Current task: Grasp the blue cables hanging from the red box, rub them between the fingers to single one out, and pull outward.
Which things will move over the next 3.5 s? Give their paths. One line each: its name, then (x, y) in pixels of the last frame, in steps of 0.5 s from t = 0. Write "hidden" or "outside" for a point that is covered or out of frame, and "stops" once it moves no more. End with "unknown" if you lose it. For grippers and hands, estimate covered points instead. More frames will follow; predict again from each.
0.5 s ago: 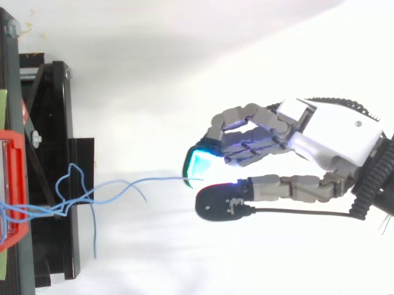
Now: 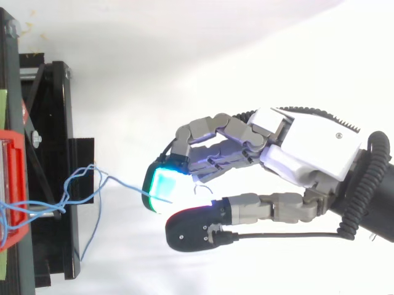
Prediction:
robot's hand: (181, 202) (179, 203) (183, 209) (188, 215) stops

